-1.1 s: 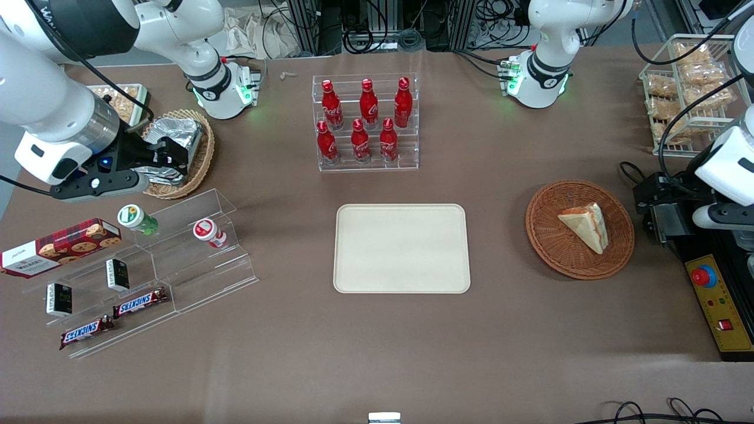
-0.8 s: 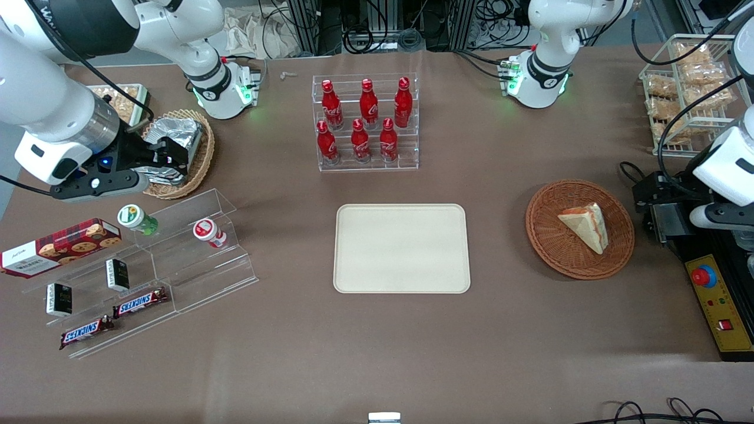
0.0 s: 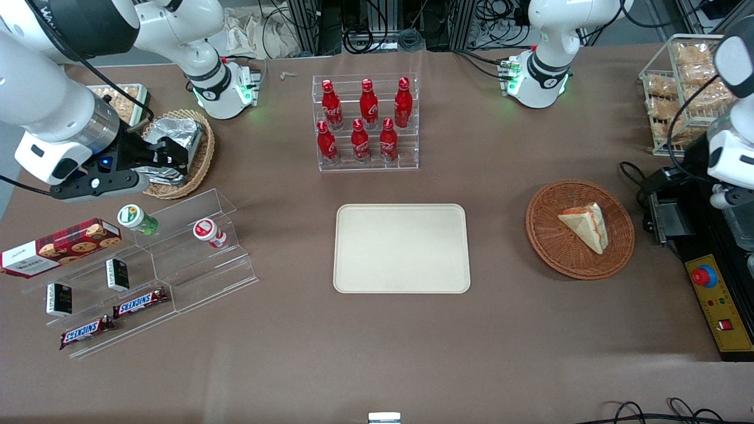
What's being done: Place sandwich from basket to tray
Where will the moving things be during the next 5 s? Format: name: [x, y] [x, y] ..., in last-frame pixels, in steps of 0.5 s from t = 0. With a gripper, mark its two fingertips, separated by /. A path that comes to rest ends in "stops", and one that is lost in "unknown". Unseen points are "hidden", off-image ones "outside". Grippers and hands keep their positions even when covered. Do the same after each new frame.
triangular sandwich: [586, 226] [586, 226] [586, 226] [586, 226] [590, 224] [600, 221] [609, 218] [608, 199] [580, 193] [507, 212] [466, 233]
gripper: [644, 193]/[682, 180] [624, 202]/[651, 184] [602, 221]/[626, 202] [586, 226]/[608, 207] [579, 227]/[598, 211] [574, 230]/[581, 222] [605, 214]/[611, 210] [643, 183]/[652, 179] [567, 172]/[576, 170] [488, 189]/[495, 189] [467, 220]/[473, 220]

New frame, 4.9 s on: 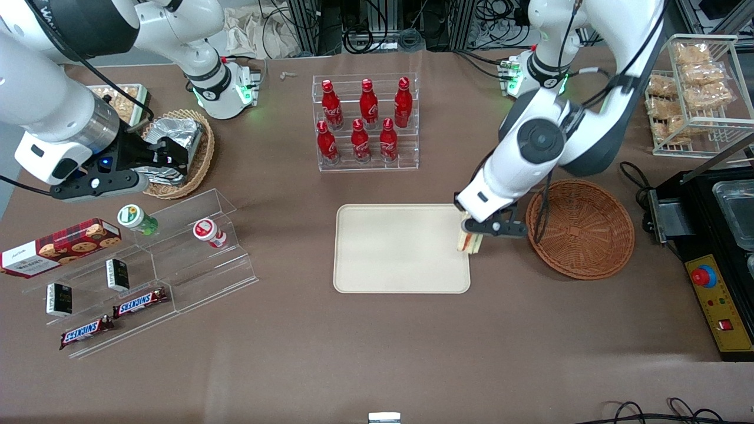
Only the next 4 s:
triangular sandwich: [470, 231] [454, 243] [450, 250] [447, 255] stops
gripper: [468, 213]/[475, 214] [450, 229]/[456, 230] [448, 239]/[454, 239] [446, 246]/[454, 247] [437, 247]/[466, 248] [444, 250]/[477, 248] [472, 228]/[511, 225] [549, 197]/[594, 199] [615, 164]/[662, 172]

